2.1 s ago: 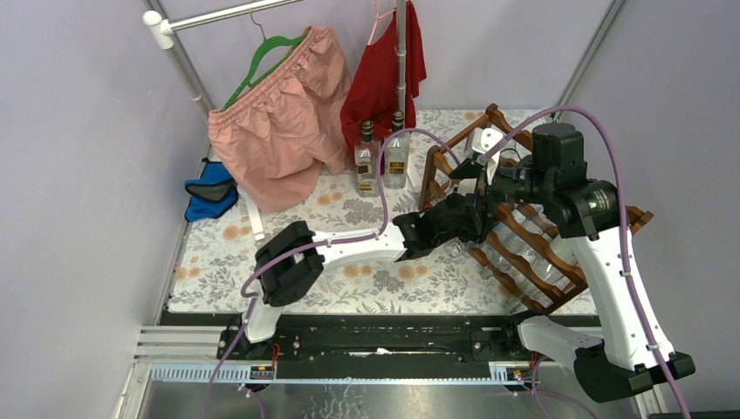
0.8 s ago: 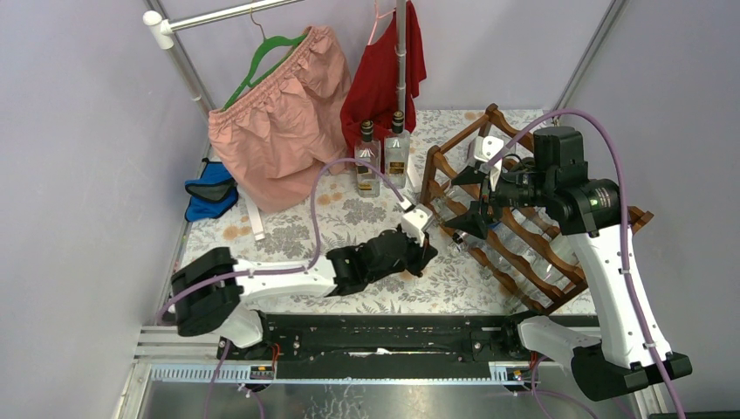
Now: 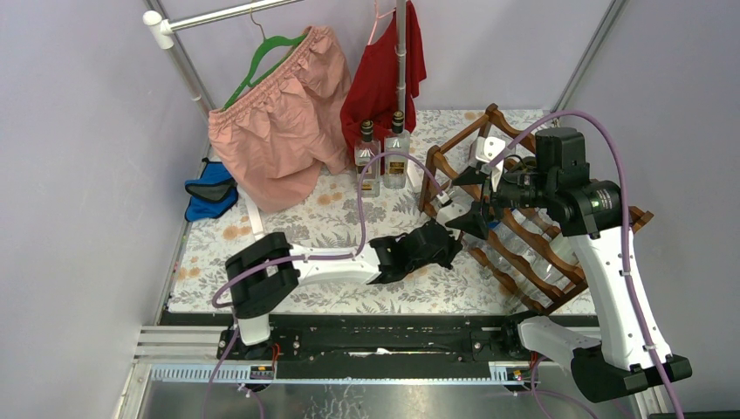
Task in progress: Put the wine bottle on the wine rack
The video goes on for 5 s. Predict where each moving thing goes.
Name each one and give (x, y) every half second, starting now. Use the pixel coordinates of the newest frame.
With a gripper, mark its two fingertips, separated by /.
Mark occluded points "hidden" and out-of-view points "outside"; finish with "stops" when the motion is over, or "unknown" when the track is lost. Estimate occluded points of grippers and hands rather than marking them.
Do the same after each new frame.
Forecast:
clear glass bottle with gold label: (367, 164) (367, 164) (367, 164) (367, 164) (367, 164) (367, 164) (367, 164) (367, 164) (367, 164) (350, 197) (358, 237)
red garment on pink hanger: (384, 81) (384, 81) (384, 81) (384, 81) (384, 81) (384, 81) (384, 81) (389, 78) (396, 72) (387, 92) (361, 119)
robot's left gripper: (463, 247)/(463, 247) (457, 253)/(459, 254) (448, 245)/(454, 250) (455, 238)/(461, 243) (427, 249)/(440, 260) (366, 182)/(397, 195) (355, 149)/(384, 152) (357, 134)/(382, 132) (361, 132)/(373, 132) (349, 166)/(360, 169) (350, 205)/(360, 208)
robot's right gripper: (446, 222)/(454, 182) (447, 222)/(455, 182) (448, 223)/(455, 183) (448, 224)/(455, 184) (448, 224)/(455, 184) (445, 228)/(452, 190) (443, 227)/(449, 189) (443, 226)/(448, 188) (442, 227)/(448, 189) (441, 228)/(447, 191) (420, 243)/(418, 206)

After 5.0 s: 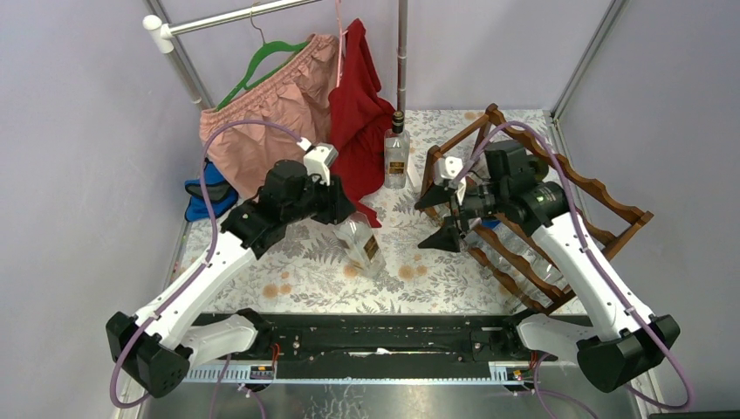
clear glass bottle with gold label: (358, 240) (362, 241) (365, 242) (368, 242) (368, 244) (370, 254) (375, 266) (381, 262) (385, 259) (397, 270) (407, 284)
robot's left gripper: (350, 206)/(360, 209) (357, 208)/(367, 212) (364, 210)/(378, 218) (358, 210)/(381, 222) (366, 219)/(382, 227) (368, 225)/(378, 230) (353, 232)/(363, 233) (356, 234)/(365, 233) (355, 234)/(362, 232) (357, 235)/(371, 231) (349, 260)/(363, 263)
robot's right gripper: (419, 244)/(416, 207) (410, 250)/(408, 215) (411, 253)/(408, 218) (412, 255)/(409, 219) (412, 256)/(409, 221) (405, 254)/(405, 220) (394, 268)/(396, 235) (385, 276)/(386, 245) (380, 281)/(381, 251) (386, 282)/(386, 258) (407, 304)/(399, 280)

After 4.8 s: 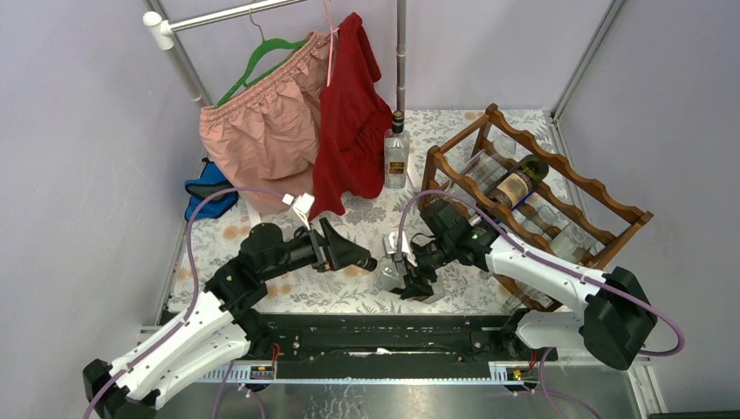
clear glass bottle with gold label: (405, 280) (407, 289) (403, 294) (401, 296) (398, 297) (396, 297) stops
robot's left gripper: (358, 256)/(372, 255) (348, 282)/(360, 285) (354, 310)/(367, 305) (366, 313)/(373, 309) (370, 314)/(376, 310) (369, 318)/(374, 315) (369, 318)/(375, 315) (369, 317)/(375, 314) (369, 316)/(374, 314) (364, 323)/(369, 321) (365, 320)/(369, 320)

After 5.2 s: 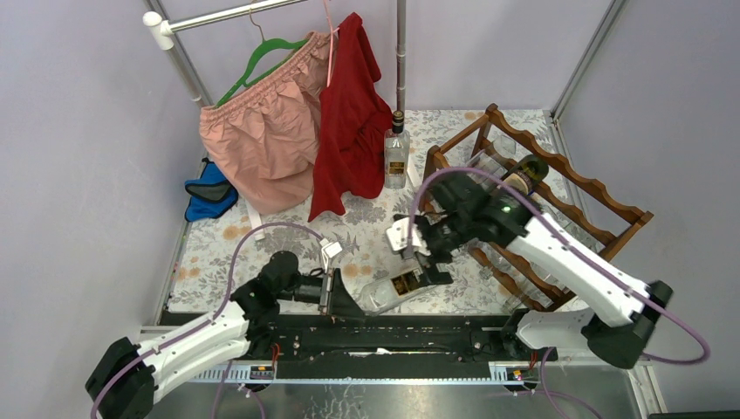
clear glass bottle with gold label: (395, 291) (418, 306) (435, 305) (445, 294) (454, 282) (466, 275) (474, 267) (485, 260) (500, 252) (511, 247) (518, 243)
robot's left gripper: (366, 321)/(368, 321) (381, 336)/(383, 338) (406, 317)/(407, 319) (410, 313)/(412, 312) (420, 307)/(422, 306) (431, 300)/(433, 299) (439, 295)/(441, 293) (449, 288)/(451, 286) (469, 281)/(472, 280) (481, 274)/(485, 273) (491, 268)/(495, 268)
robot's right gripper: (415, 287)/(398, 248) (439, 256)/(433, 209) (455, 243)/(459, 194) (445, 251)/(448, 207) (447, 244)/(452, 198) stops

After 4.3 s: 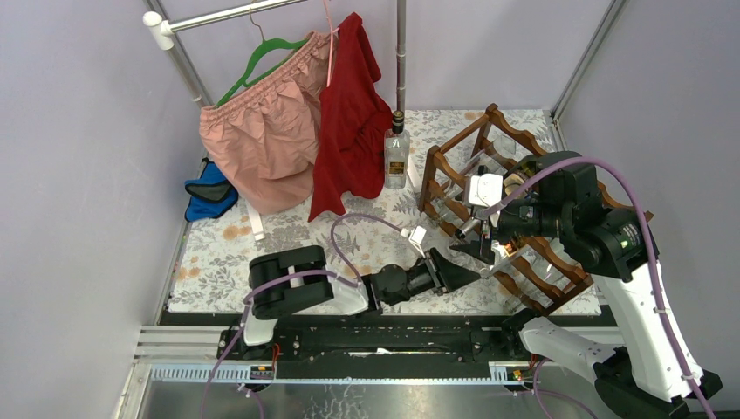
clear glass bottle with gold label: (509, 248) (515, 244) (522, 241) (528, 238) (533, 236) stops
robot's left gripper: (478, 276)/(481, 275) (486, 271)/(491, 271) (495, 265)/(499, 264) (501, 260)/(506, 259) (508, 253)/(514, 252) (511, 250)/(517, 249) (510, 248)/(518, 248) (511, 245)/(520, 248) (509, 244)/(519, 249) (510, 242)/(521, 248) (518, 237)/(533, 245)

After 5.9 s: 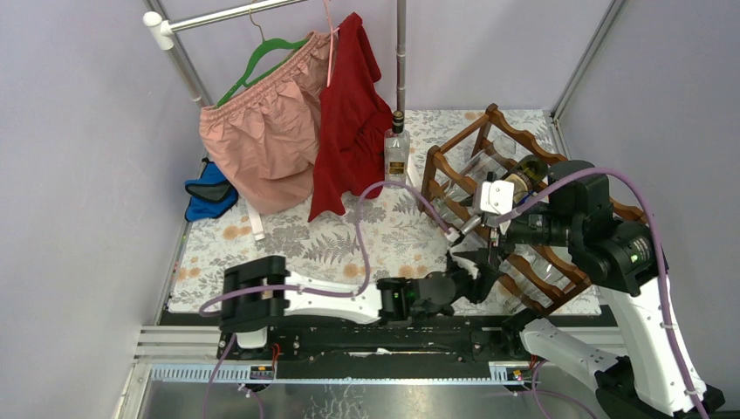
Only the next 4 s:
clear glass bottle with gold label: (535, 235) (535, 235) (535, 235) (535, 235) (535, 233) (535, 230) (535, 227) (534, 220) (533, 213)
wooden wine rack: (532, 209) (532, 209) (532, 209) (532, 209) (532, 208) (533, 207) (533, 205) (535, 200) (535, 195)
robot's left gripper: (488, 263)/(502, 274) (437, 273)/(450, 285) (390, 275)/(403, 286) (375, 274)/(389, 283) stops
robot's right gripper: (453, 249)/(460, 202) (463, 221)/(483, 183) (483, 222)/(511, 194) (495, 218)/(504, 211) (495, 217)/(500, 212) (496, 216)/(501, 212) (497, 207)/(502, 203) (498, 202)/(503, 199) (496, 192)/(501, 189)

